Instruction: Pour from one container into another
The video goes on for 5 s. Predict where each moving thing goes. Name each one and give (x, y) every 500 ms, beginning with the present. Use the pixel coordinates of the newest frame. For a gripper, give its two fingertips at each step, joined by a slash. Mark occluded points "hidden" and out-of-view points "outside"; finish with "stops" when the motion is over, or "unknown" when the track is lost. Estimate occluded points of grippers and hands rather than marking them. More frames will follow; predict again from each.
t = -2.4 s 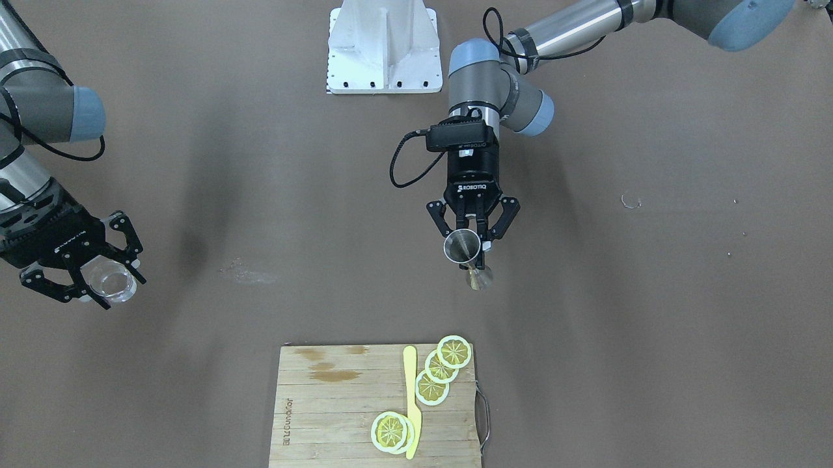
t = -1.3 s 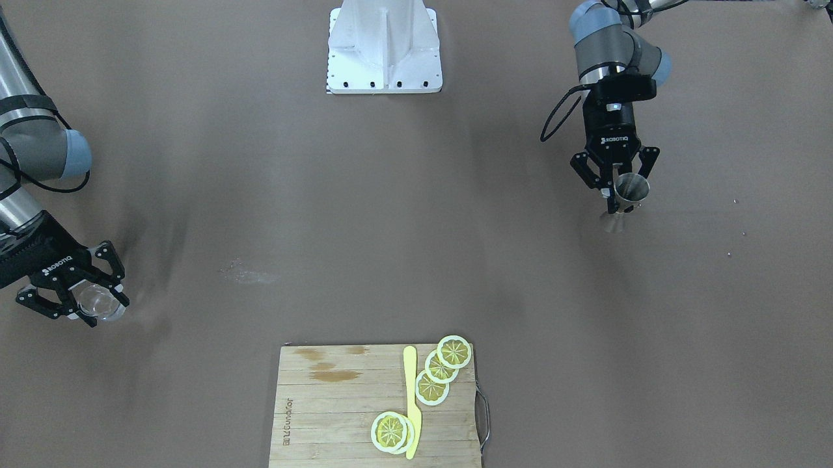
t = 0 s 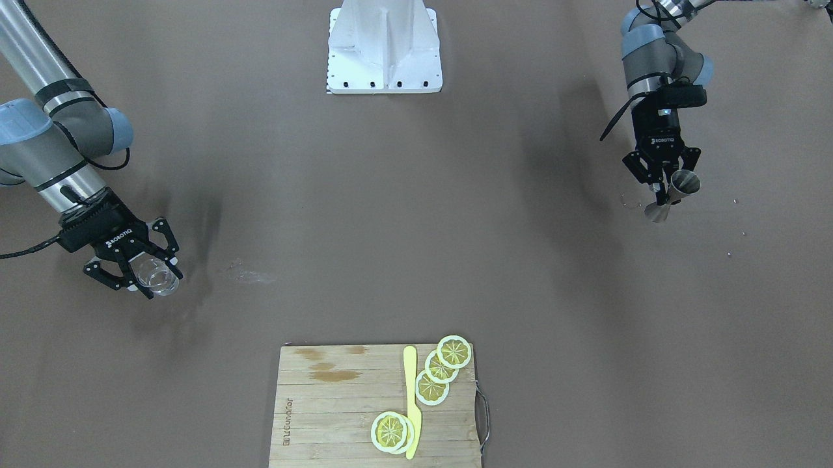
clear glass cup: (156, 274) (162, 256) (165, 244) (164, 241) (167, 240) (176, 242) stops
metal jigger: (674, 194) (675, 197) (675, 200) (674, 202) (672, 203) (671, 204) (668, 204) (665, 204) stops
robot's left gripper: (675, 204)/(664, 205) (675, 207)/(664, 208) (675, 210)/(665, 210) (676, 212)/(666, 213) (672, 212)/(663, 213) (672, 213)/(662, 213) (667, 211)/(658, 212) (666, 211)/(657, 211) (665, 211)/(654, 211) (675, 207)/(642, 208) (679, 204)/(637, 205)
robot's right gripper: (181, 278)/(155, 295) (185, 261)/(161, 279) (189, 243)/(168, 262) (186, 239)/(165, 258) (188, 240)/(166, 258) (195, 238)/(173, 257) (201, 229)/(171, 258) (192, 219)/(154, 255) (117, 217)/(75, 255) (17, 222)/outside outside

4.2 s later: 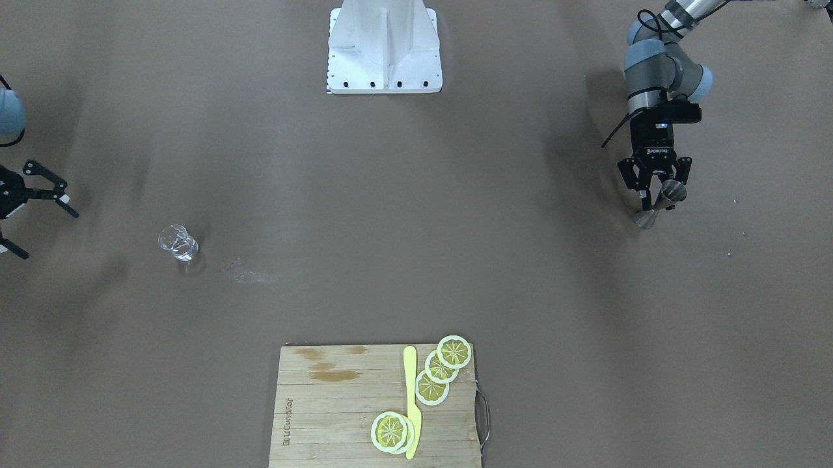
robot's left gripper: (667, 210)/(651, 211) (678, 205)/(638, 206) (678, 203)/(636, 204) (679, 200)/(636, 201) (691, 193)/(647, 193) (707, 184)/(661, 184) (713, 166)/(662, 164) (681, 177)/(627, 171) (641, 204)/(584, 196) (628, 231)/(570, 222) (650, 248)/(587, 236)
robot's right gripper: (80, 217)/(34, 254) outside outside outside outside outside outside outside outside outside outside

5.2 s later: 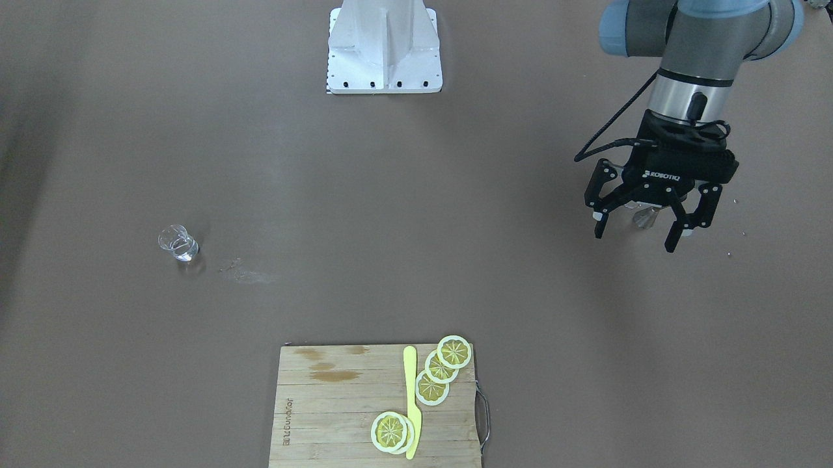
robot's left gripper: (665, 249)/(601, 236) (738, 251)/(671, 235) outside/(806, 224) outside outside outside outside stops

